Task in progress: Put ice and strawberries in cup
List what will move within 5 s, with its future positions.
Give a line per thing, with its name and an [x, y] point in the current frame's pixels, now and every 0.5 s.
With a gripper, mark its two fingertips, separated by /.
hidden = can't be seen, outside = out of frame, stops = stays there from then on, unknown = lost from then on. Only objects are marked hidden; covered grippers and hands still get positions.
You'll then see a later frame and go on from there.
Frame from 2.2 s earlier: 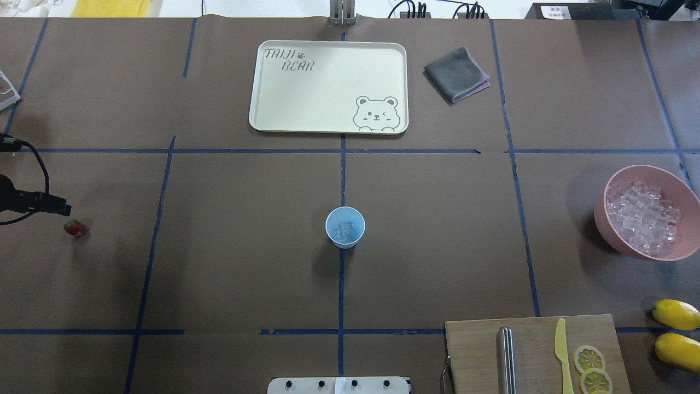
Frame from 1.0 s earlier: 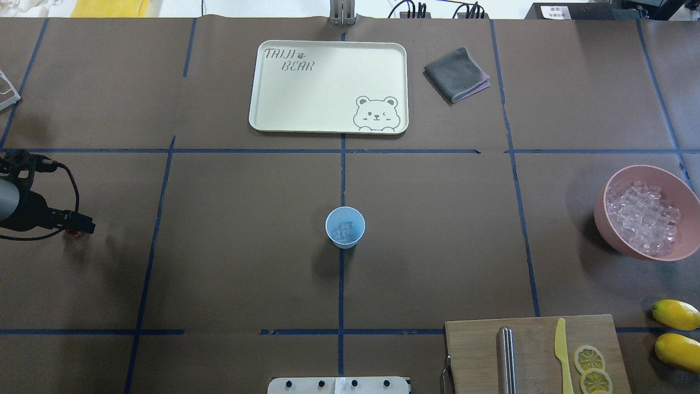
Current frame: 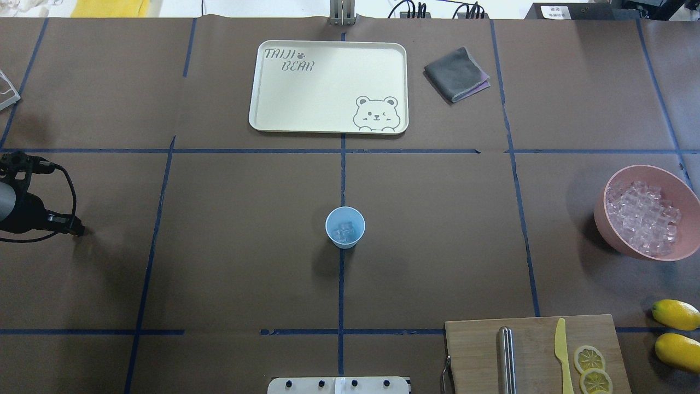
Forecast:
red strawberry: [74, 229] hidden hidden hidden [211, 194] [271, 193] hidden hidden [343, 230] stops
robot's left gripper: [70, 229]/[83, 230] [70, 222]/[83, 224] [54, 213]/[71, 217] [98, 188]/[117, 190] [203, 195]/[221, 195] [280, 197]/[297, 196] [331, 217]/[347, 215] [337, 220]/[358, 217] [317, 221]/[362, 218] [235, 208]/[280, 216] [112, 158]/[155, 171]

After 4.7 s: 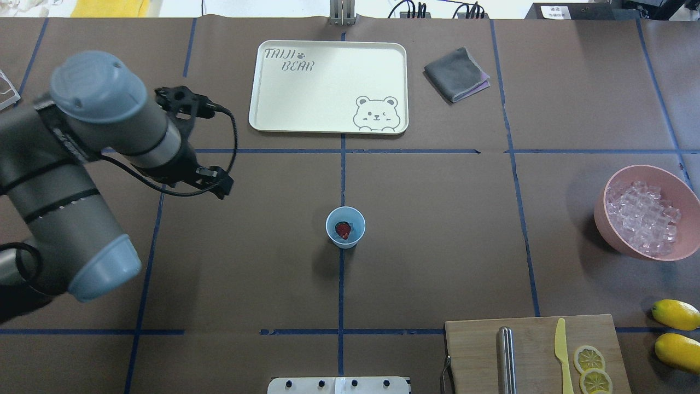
robot's left gripper: [178, 183]/[222, 194] [45, 142]/[87, 156] outside outside outside outside outside outside stops

